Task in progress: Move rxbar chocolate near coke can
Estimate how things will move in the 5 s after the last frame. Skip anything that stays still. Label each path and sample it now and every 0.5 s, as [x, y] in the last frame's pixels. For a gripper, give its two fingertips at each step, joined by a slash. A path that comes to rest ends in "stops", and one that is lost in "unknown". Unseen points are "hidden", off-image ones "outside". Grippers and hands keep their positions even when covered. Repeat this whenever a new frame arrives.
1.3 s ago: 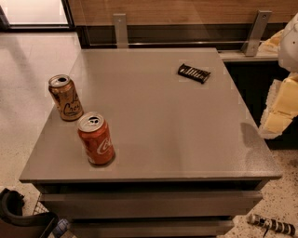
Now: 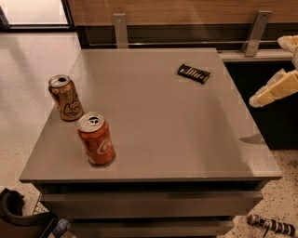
white and yellow robot gripper: [251, 102]/[279, 41] [240, 90]/[268, 36] [229, 78]/[257, 31] [218, 71]/[244, 31] [206, 75]/[228, 39] [199, 79]/[217, 49] [195, 84]/[212, 57] [190, 88]/[206, 61] [188, 86]/[203, 62] [187, 81]/[200, 63] [187, 78]/[197, 64]

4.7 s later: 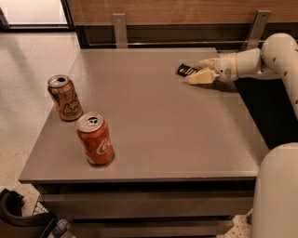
black chocolate RXBAR: [194, 74] [194, 73] [194, 72] [201, 67] [208, 61] [214, 60] [216, 68] [196, 88] [173, 109] [155, 127] [148, 133]
white and yellow robot gripper: [186, 80]/[199, 64] [188, 77]/[197, 65] [190, 73]/[194, 66] [197, 69]/[202, 59] [205, 64]/[210, 53] [210, 64]/[216, 51] [212, 73]/[218, 57] [191, 94]/[198, 78] [168, 116]/[174, 99] [150, 134]/[156, 116] [143, 140]/[149, 122]

